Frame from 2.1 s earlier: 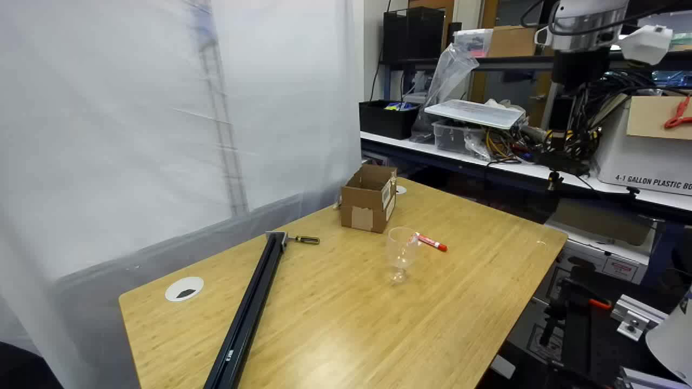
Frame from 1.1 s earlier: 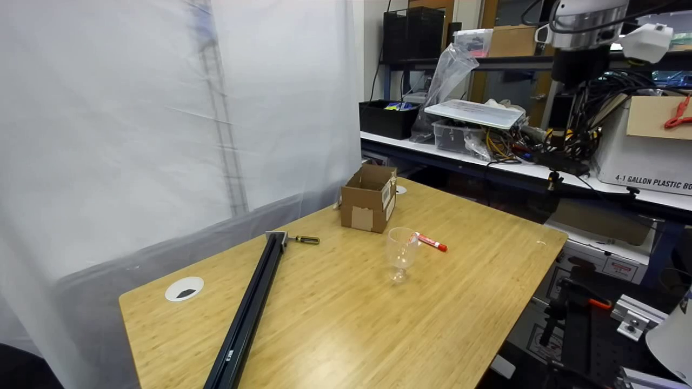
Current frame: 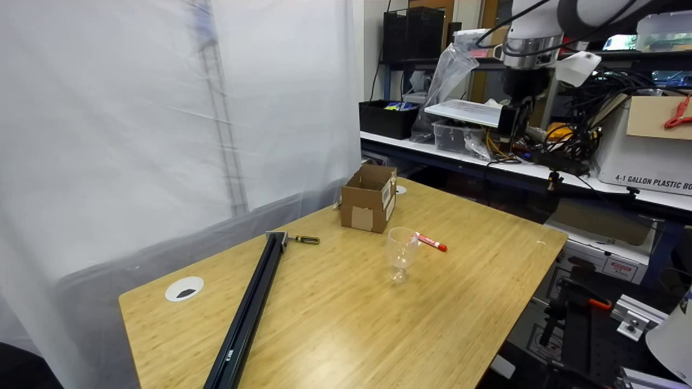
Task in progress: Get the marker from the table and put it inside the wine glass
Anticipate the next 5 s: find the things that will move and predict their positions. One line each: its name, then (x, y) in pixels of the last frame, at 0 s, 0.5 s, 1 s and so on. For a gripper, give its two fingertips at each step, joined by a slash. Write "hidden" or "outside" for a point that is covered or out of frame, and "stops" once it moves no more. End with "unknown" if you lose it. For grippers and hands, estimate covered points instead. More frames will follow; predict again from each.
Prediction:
gripper: (517, 135)/(504, 150) (501, 155)/(487, 168) (491, 167)/(478, 179) (476, 171)/(462, 183) (471, 172)/(458, 185) (471, 172)/(458, 185) (471, 173)/(458, 185) (467, 177)/(454, 189) (447, 191)/(434, 203) (438, 206)/(425, 217) (440, 215)/(427, 225)

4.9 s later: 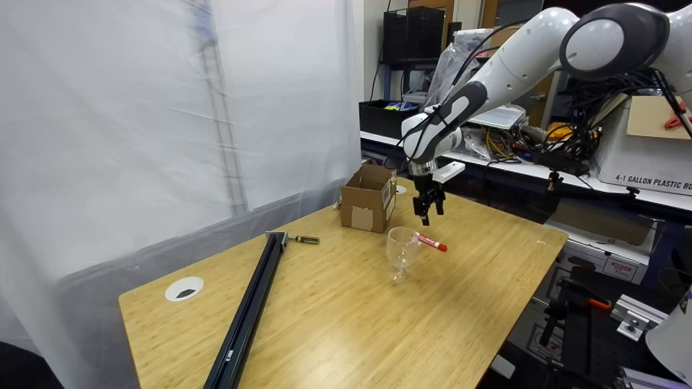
red and white marker: (430, 242) (430, 242) (430, 242) (430, 242) (430, 242) (430, 242) (430, 242) (431, 239) (437, 221) (442, 207) (444, 200)
gripper: (440, 214)/(427, 225) (437, 219)/(425, 229) (435, 228)/(423, 239) (434, 230)/(422, 240) (429, 231)/(417, 241) (425, 234)/(415, 243) (420, 237)/(416, 241) (421, 236)/(418, 239) (427, 219)/(424, 222) (431, 201)/(428, 204) (431, 192)/(428, 195)

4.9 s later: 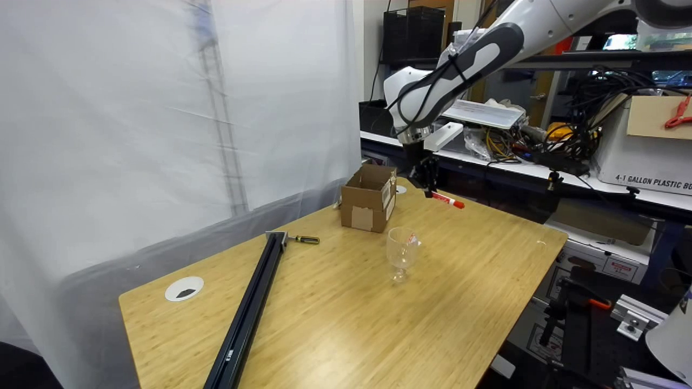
red and white marker: (446, 200) (435, 199) (421, 205) (413, 209) (407, 215) (404, 219) (399, 217) (395, 216) (400, 232) (404, 245) (404, 245)
gripper: (432, 193)/(429, 196) (425, 190)/(420, 192) (412, 192)/(407, 195) (404, 193)/(398, 196) (402, 199)/(396, 202) (400, 204)/(394, 207) (395, 202)/(389, 204) (390, 199)/(384, 201) (397, 208)/(388, 211) (404, 203)/(381, 211) (407, 201)/(380, 213)

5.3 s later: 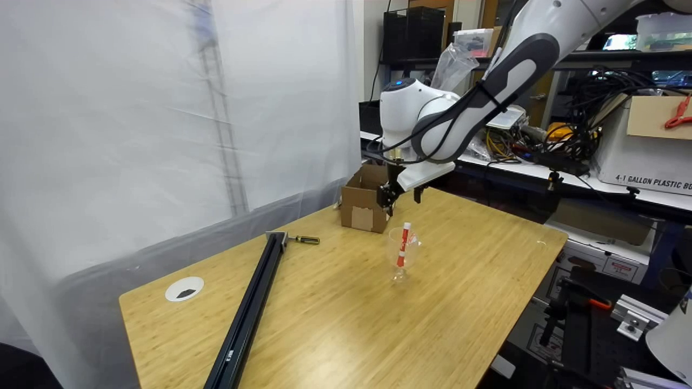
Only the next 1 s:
gripper: (414, 201)/(390, 213) (425, 202)/(403, 213) (440, 200)/(422, 210)

